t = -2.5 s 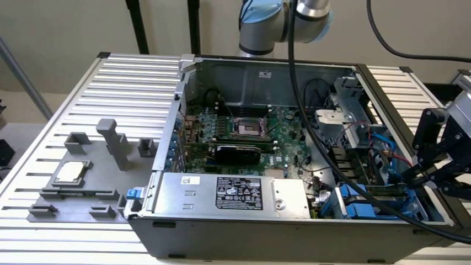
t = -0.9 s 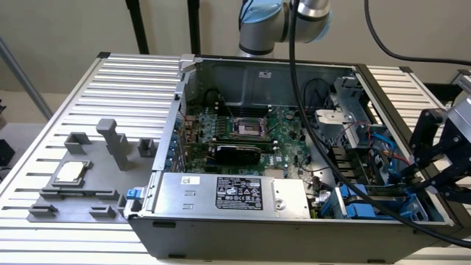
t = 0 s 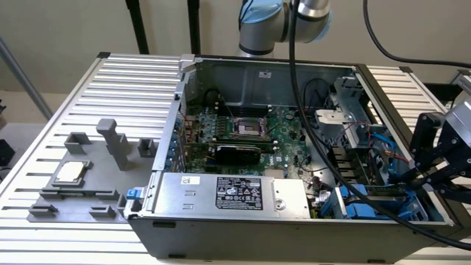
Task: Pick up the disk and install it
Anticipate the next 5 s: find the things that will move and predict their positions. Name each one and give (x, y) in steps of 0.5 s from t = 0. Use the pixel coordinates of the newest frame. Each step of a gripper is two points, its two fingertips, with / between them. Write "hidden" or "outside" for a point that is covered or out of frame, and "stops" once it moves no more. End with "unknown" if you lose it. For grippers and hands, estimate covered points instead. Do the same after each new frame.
gripper: (405, 178)/(410, 186) (403, 179)/(406, 183) (391, 178)/(394, 182) (386, 184)/(388, 188) (387, 188)/(390, 192) (387, 184)/(390, 188) stops

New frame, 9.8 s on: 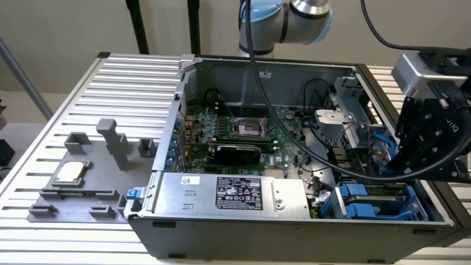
gripper: (393, 168)/(397, 177) (390, 165)/(394, 174) (377, 164)/(381, 173) (377, 164)/(380, 173) (377, 164)/(380, 173) (377, 164)/(381, 173) (385, 165)/(389, 173) (386, 164)/(390, 174) (386, 163)/(392, 177) stops

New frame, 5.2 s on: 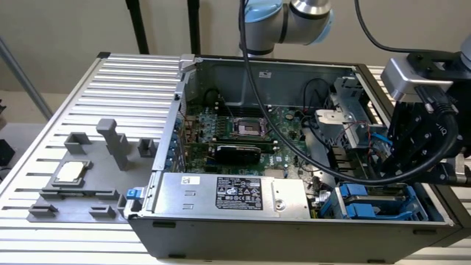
gripper: (386, 167)/(391, 180) (387, 171)/(389, 177) (386, 172)/(388, 176) (380, 173)/(382, 177) (380, 174)/(382, 178) (379, 176)/(381, 180) (379, 179)/(380, 183) stops

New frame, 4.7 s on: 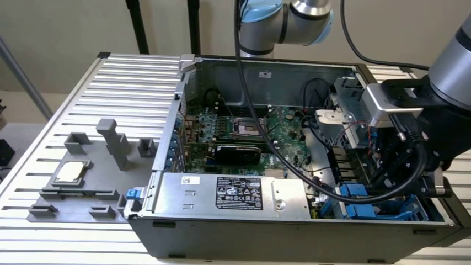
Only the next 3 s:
gripper: (378, 181)/(380, 184) (379, 181)/(380, 184) (379, 181)/(380, 185) (378, 182)/(380, 185) (376, 183)/(378, 187) (378, 176)/(381, 185) (367, 174)/(370, 183)

